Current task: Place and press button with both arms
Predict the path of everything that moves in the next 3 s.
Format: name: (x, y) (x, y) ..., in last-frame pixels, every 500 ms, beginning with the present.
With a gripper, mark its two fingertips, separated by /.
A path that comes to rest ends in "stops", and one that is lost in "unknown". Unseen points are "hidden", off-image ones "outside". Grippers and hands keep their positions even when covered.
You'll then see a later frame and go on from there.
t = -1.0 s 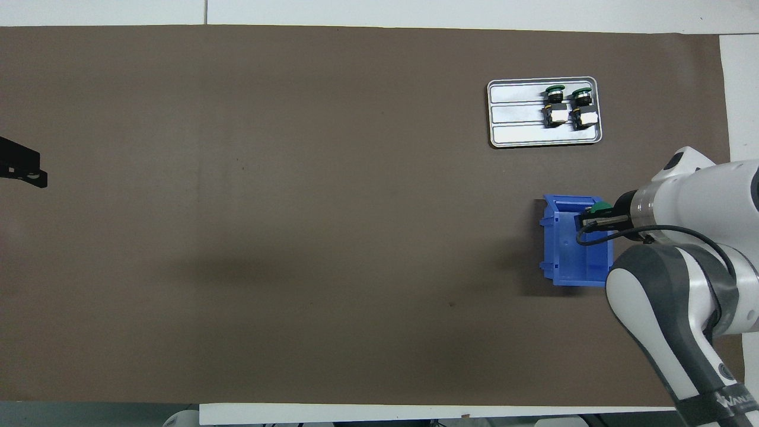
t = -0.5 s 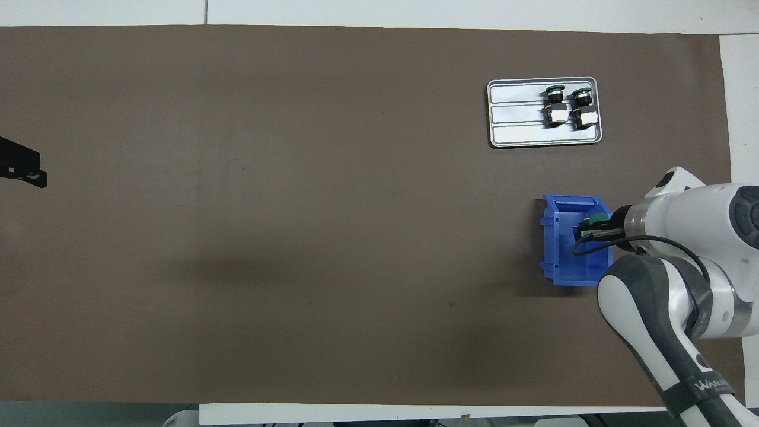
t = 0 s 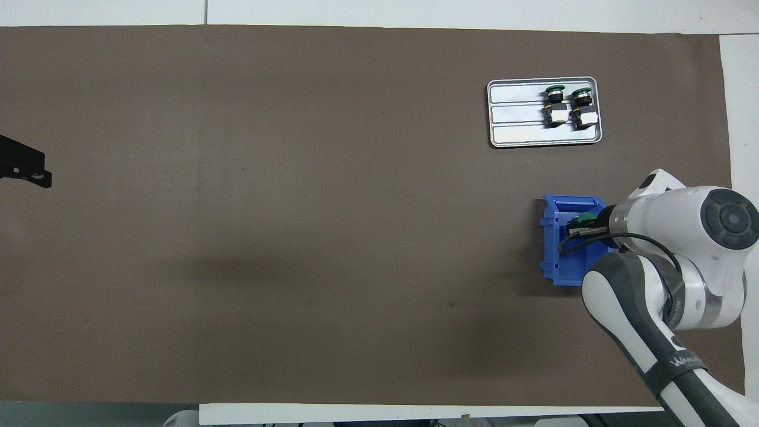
green push button: (586, 221) (578, 219) (572, 220) stops
robot's right gripper: (587, 229)/(572, 231) (577, 229)/(561, 231) (583, 230)/(561, 233) (639, 216)/(597, 220) (756, 190)/(687, 194) (758, 165)/(691, 168) (751, 160)/(681, 166)

